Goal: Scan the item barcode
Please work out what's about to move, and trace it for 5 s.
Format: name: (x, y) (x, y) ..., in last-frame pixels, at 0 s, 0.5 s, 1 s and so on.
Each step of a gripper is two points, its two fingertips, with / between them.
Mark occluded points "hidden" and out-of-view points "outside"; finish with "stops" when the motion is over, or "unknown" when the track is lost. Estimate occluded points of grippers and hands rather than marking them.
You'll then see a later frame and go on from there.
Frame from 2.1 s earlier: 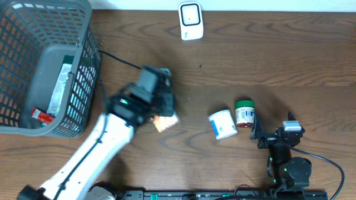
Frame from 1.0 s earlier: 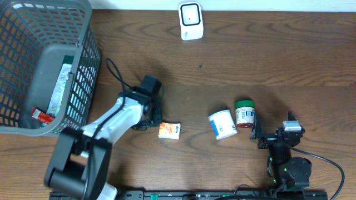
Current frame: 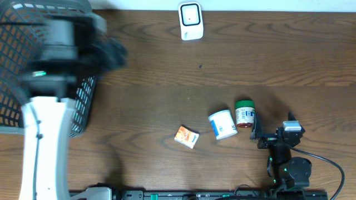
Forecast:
light teal wipes packet: hidden hidden hidden (47, 77) (45, 74) (47, 72) (48, 72) (47, 72) (41, 58) (80, 46) (159, 69)
robot's left gripper: (98, 53)/(117, 47) (23, 78)/(46, 58) (59, 104)/(76, 90) (53, 85)/(54, 85) (35, 61)/(37, 59) (21, 60)/(44, 45) (39, 68)/(62, 62) (47, 65)/(56, 64) (36, 47)/(39, 47) (77, 29)/(79, 29) (188, 66)/(189, 66)

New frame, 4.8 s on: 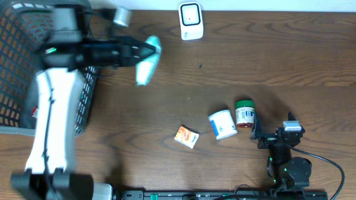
light teal wipes packet: (148, 61) (176, 82) (192, 98) (190, 101) (190, 102) (189, 101) (189, 101) (189, 101) (189, 102) (193, 105) (200, 109)
robot's left gripper: (153, 50)/(155, 50) (205, 84)/(206, 83) (198, 91)/(200, 91) (181, 81)/(193, 80) (197, 71)/(198, 71) (201, 95)/(201, 95) (190, 80)/(191, 80) (183, 94)/(185, 95) (173, 92)/(176, 93) (191, 103)/(193, 104) (63, 22)/(90, 13)

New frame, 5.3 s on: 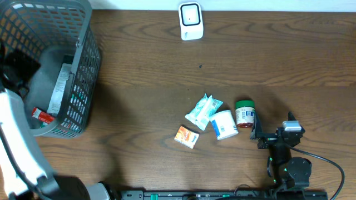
red stick sachet: (42, 116) (42, 116) (48, 112) (49, 86) (135, 96) (169, 111) stops
large green and white package: (61, 91) (61, 91) (61, 91) (61, 91) (61, 91) (61, 91) (61, 91) (61, 91) (62, 90) (64, 89) (64, 78)
robot's left gripper: (14, 87)/(31, 66) (38, 120)/(50, 102) (50, 113)/(51, 112) (25, 74)/(26, 73) (144, 91)/(145, 91) (161, 105)/(179, 103) (87, 45)/(114, 38) (17, 80)/(38, 63) (47, 99)/(68, 87) (68, 96)/(81, 85) (78, 81)/(80, 76)

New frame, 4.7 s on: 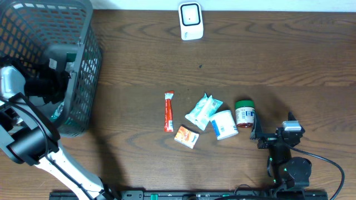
red stick sachet: (169, 111) (169, 111) (169, 111) (169, 111) (169, 111) (169, 111) (169, 111) (175, 113) stops
large green and white package: (66, 88) (63, 72) (66, 76) (45, 47) (64, 37) (147, 71) (147, 97) (153, 102) (155, 104) stops
robot's left gripper: (73, 93)/(83, 83) (75, 77)/(76, 74) (83, 82)/(86, 79) (52, 58)/(53, 58) (32, 29)/(33, 28) (143, 79)/(144, 79) (146, 96)/(146, 96) (153, 102)/(154, 102) (139, 101)/(157, 99) (103, 102)/(123, 97) (85, 106)/(110, 98)

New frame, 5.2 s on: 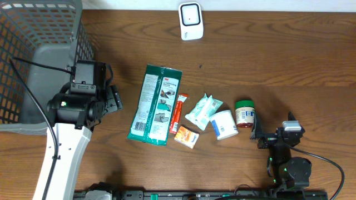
robot's left gripper: (84, 106)/(111, 98) (84, 106)/(111, 98) (84, 106)/(111, 98) (84, 106)/(111, 98) (84, 106)/(110, 98) (82, 98)/(109, 90) (139, 93)/(148, 92) (141, 94)/(163, 93) stops
robot's right gripper: (256, 114)/(286, 113) (256, 114)/(286, 113) (256, 114)/(286, 113) (259, 112)/(289, 112) (288, 88)/(328, 89) (259, 72)/(281, 72) (256, 87)/(286, 89) (246, 96)/(271, 101) (235, 101)/(257, 105) (234, 108)/(254, 111) (235, 111)/(253, 113)

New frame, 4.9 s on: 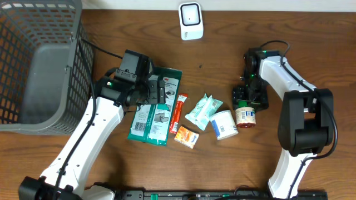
green-lidded jar: (245, 113) (245, 103) (245, 89) (255, 68) (250, 73) (244, 80) (239, 85) stops
robot's left gripper: (140, 94)/(163, 93) (140, 94)/(163, 93) (140, 95)/(163, 93) (130, 79)/(154, 76) (106, 71)/(127, 59) (106, 72)/(126, 60) (106, 73)/(126, 61) stops
robot's right gripper: (234, 109)/(253, 112) (237, 105)/(252, 107) (235, 81)/(251, 83) (247, 57)/(266, 58) (243, 62)/(261, 63) (236, 73)/(251, 73) (228, 73)/(253, 74) (246, 54)/(278, 53) (242, 72)/(274, 69) (230, 83)/(253, 82) (225, 88)/(249, 87)

